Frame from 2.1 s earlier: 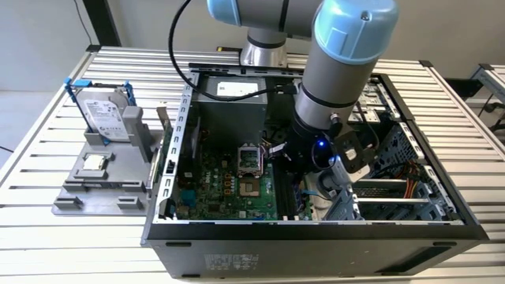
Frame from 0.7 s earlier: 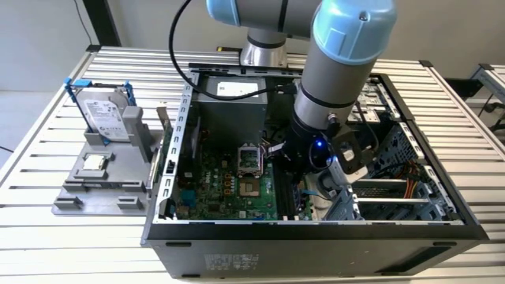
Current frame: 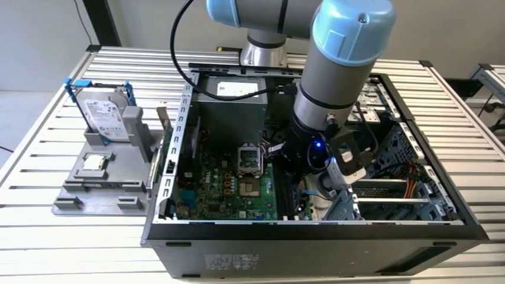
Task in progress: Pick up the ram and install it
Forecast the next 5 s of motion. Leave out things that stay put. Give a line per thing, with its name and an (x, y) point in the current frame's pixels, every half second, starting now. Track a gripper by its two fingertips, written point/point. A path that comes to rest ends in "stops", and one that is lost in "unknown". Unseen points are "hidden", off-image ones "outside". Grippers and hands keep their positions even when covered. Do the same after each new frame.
gripper: (294, 181)/(294, 181) (294, 182)/(294, 182) (294, 182)/(294, 182) (293, 182)/(293, 182) (293, 182)/(293, 182) (293, 183)/(293, 183) (292, 184)/(292, 184) (292, 184)/(292, 184) (292, 184)/(292, 184) (315, 181)/(272, 179) (318, 174)/(274, 172)

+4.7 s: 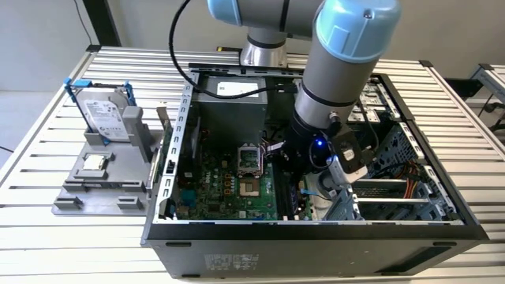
gripper: (316, 178)/(273, 176) (320, 171)/(274, 170) (321, 168)/(275, 166) (297, 171)/(297, 171) stops

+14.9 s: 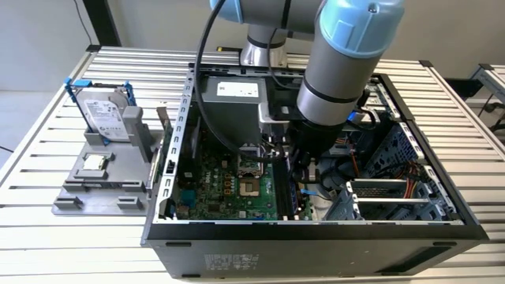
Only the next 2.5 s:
gripper: (294, 179)/(294, 179) (293, 181)/(293, 181) (294, 177)/(294, 177) (297, 170)/(297, 170) (300, 163)/(300, 163) (302, 155)/(302, 155)

